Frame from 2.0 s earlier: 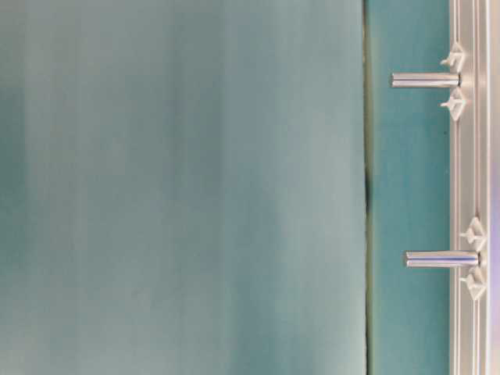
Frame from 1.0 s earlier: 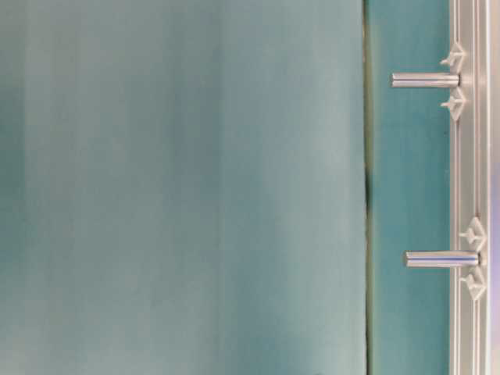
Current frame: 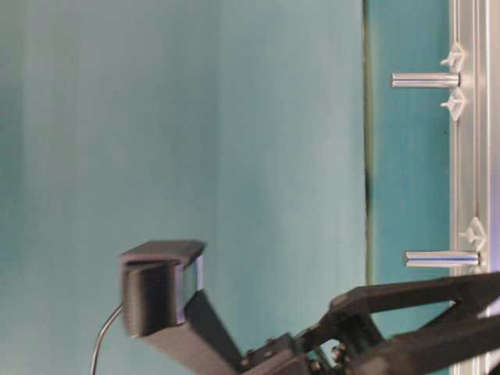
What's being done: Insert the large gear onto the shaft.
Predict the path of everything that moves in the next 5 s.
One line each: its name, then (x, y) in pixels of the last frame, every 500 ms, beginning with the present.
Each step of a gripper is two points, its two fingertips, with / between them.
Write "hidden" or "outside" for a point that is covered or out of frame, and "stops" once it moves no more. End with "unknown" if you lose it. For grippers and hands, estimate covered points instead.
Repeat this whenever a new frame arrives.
robot's left gripper: (472, 262)/outside (485, 236)/outside outside outside outside outside outside outside outside outside outside

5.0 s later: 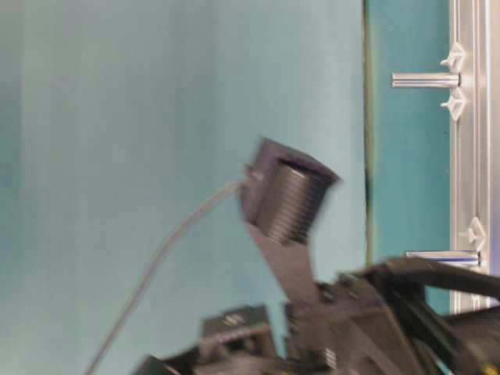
large blue gear: hidden (495, 234) (408, 135) (402, 94) (400, 77) (397, 76) (396, 77) (395, 78) (395, 78) (385, 82) (385, 80)
robot's left gripper: outside (433, 177)/(498, 213) (311, 91)/(349, 100) (342, 63)/(385, 67) (333, 50)/(374, 47) (338, 69)/(377, 69) (341, 75)/(378, 71) (338, 75)/(377, 70) (330, 68)/(367, 62) (305, 56)/(338, 47) (338, 54)/(377, 48)

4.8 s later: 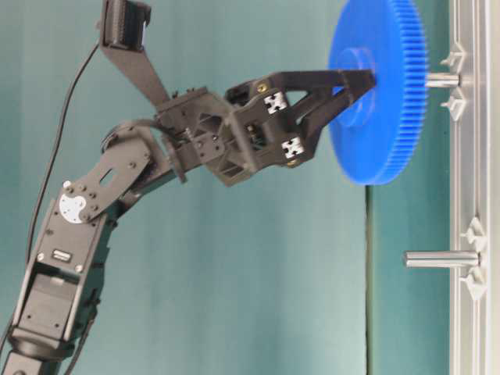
large blue gear: (378, 84) (396, 73) (401, 72) (398, 76) (394, 81) (394, 81) (395, 77) (395, 77) (393, 77) (392, 77) (435, 78)
robot's left gripper: (323, 60)/(359, 54) (350, 57)/(390, 51) (354, 77)/(393, 74) (357, 89)/(395, 89) (348, 88)/(386, 86) (344, 76)/(381, 74) (343, 62)/(380, 58) (344, 68)/(382, 65) (329, 60)/(367, 56) (309, 47)/(343, 40) (358, 78)/(379, 78)

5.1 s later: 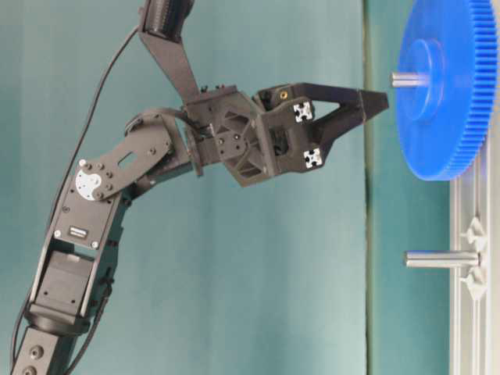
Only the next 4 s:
robot's left gripper: (359, 79)/(374, 79) (362, 83)/(373, 84) (294, 75)/(312, 73) (322, 63)/(360, 61) (363, 71)/(386, 70) (293, 95)/(313, 95) (260, 146)/(283, 152) (206, 216)/(216, 226) (203, 278)/(209, 295)

